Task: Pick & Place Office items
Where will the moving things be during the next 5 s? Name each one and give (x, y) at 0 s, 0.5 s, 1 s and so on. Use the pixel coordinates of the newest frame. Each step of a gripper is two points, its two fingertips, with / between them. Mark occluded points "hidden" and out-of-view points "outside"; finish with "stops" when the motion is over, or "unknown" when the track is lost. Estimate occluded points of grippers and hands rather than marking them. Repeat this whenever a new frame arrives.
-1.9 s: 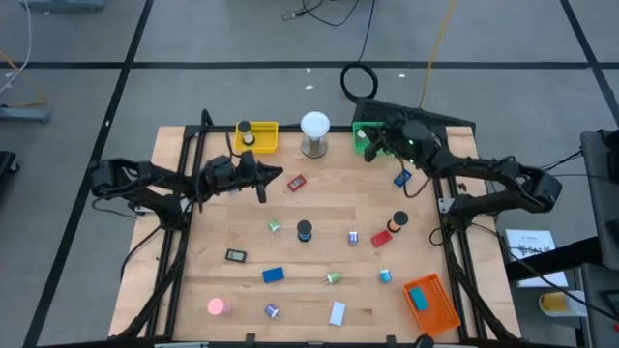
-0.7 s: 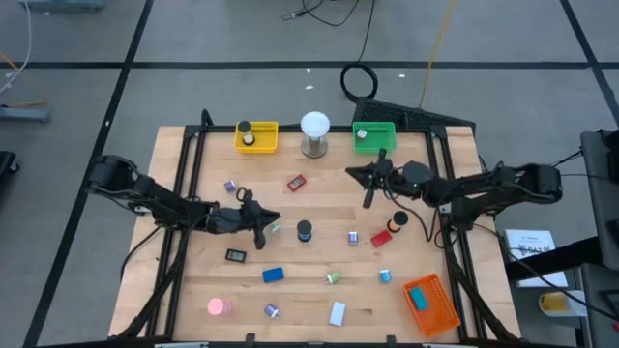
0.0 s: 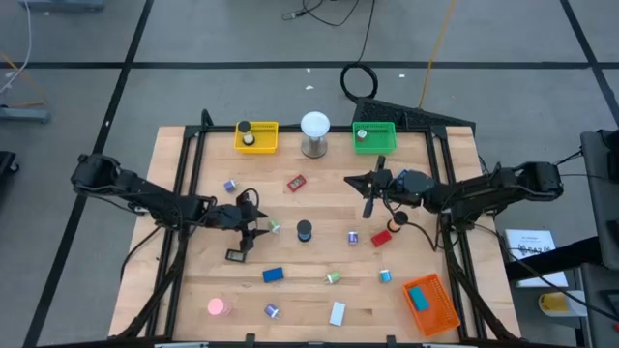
purple thread spool: (230, 186) (230, 186) hidden hidden hidden hidden hidden (309, 177) (329, 183) stops
robot's left gripper: (268, 216)/(269, 230) (273, 211)/(271, 229) (270, 206)/(269, 223) (230, 181)/(240, 193) (226, 178)/(237, 189) (227, 182)/(233, 190) (241, 173)/(245, 178) (303, 170)/(305, 177) (331, 182)/(333, 189) (333, 178)/(335, 184) (331, 177)/(333, 184)
robot's right gripper: (344, 178)/(344, 178) (348, 161)/(348, 161) (351, 153)/(351, 153) (349, 162)/(349, 162) (351, 154)/(351, 154) (351, 154)/(351, 154) (353, 151)/(353, 151) (355, 145)/(355, 145) (352, 150)/(352, 150) (352, 154)/(352, 154) (354, 149)/(354, 149)

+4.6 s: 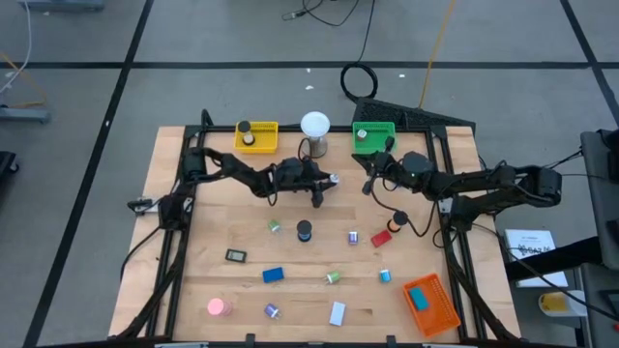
robot's left gripper: (332, 177)/(334, 183) (331, 177)/(333, 184) (331, 180)/(333, 187) (332, 180)/(334, 192) (330, 179)/(332, 188) (304, 177)/(305, 182) (283, 178)/(283, 178) stops
robot's right gripper: (352, 155)/(352, 155) (354, 149)/(354, 149) (354, 149)/(354, 149) (354, 149)/(354, 149) (354, 147)/(354, 147) (350, 151)/(350, 151) (342, 173)/(343, 171) (330, 190)/(335, 179) (327, 190)/(332, 178) (328, 192)/(332, 182) (327, 189)/(329, 183)

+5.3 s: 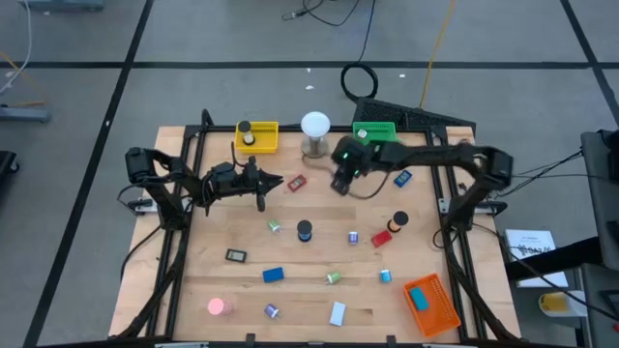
robot's left gripper: (283, 178)/(284, 181) (283, 178)/(284, 181) (283, 178)/(284, 181) (283, 179)/(283, 182) (283, 179)/(283, 182) (283, 179)/(283, 182) (283, 180)/(284, 183) (291, 185)/(291, 188) (295, 203)/(295, 205) (294, 209)/(294, 210) (294, 209)/(294, 211)
robot's right gripper: (335, 171)/(339, 165) (366, 139)/(372, 136) (364, 142)/(370, 139) (359, 142)/(365, 140) (357, 140)/(366, 137) (357, 135)/(361, 133) (356, 154)/(357, 153) (362, 160)/(363, 159) (357, 179)/(357, 179) (356, 172)/(356, 172) (389, 165)/(389, 165)

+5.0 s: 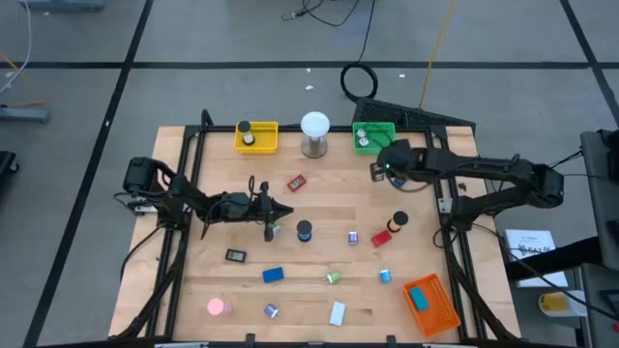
small blue box with dark label: (402, 178) (402, 178) (401, 178) (398, 180) (394, 183) (392, 185) hidden hidden hidden hidden (389, 175)
robot's right gripper: (389, 165)/(389, 165) (401, 173)/(413, 176) (392, 173)/(405, 177) (382, 178)/(395, 180) (384, 179)/(399, 181) (385, 183)/(402, 187) (386, 184)/(397, 184) stops

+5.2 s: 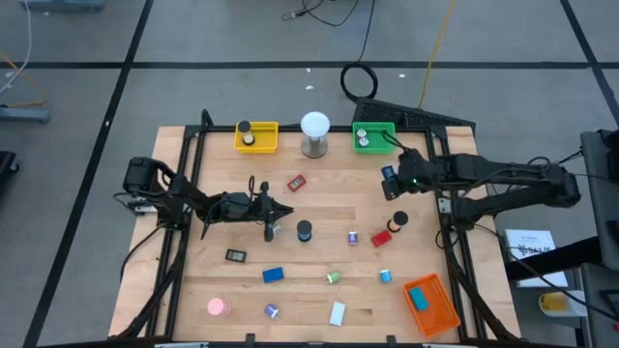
small blue box with dark label: (389, 175) (404, 217) (419, 260) (428, 285) hidden hidden hidden hidden hidden hidden (430, 295)
robot's right gripper: (386, 184)/(394, 181) (388, 238)/(396, 232) (420, 281)/(429, 276) (436, 296)/(447, 291) (435, 300)/(446, 295) (432, 298)/(444, 293) (432, 298)/(442, 292) (424, 300)/(424, 299) (397, 282)/(397, 282) (355, 259)/(355, 259) (345, 219)/(345, 219)

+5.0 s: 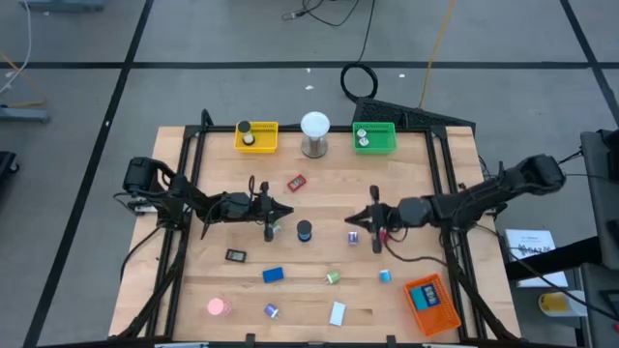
robot's left gripper: (293, 209)/(294, 211) (293, 209)/(294, 211) (293, 209)/(294, 211) (294, 209)/(294, 211) (295, 213)/(295, 215) (282, 210)/(282, 211) (280, 213)/(280, 215) (265, 232)/(265, 234) (249, 242)/(249, 251) (238, 248)/(237, 267) (232, 248)/(232, 264)
robot's right gripper: (345, 219)/(345, 219) (344, 207)/(344, 207) (343, 206)/(343, 206) (343, 205)/(343, 204) (337, 200)/(337, 200) stops

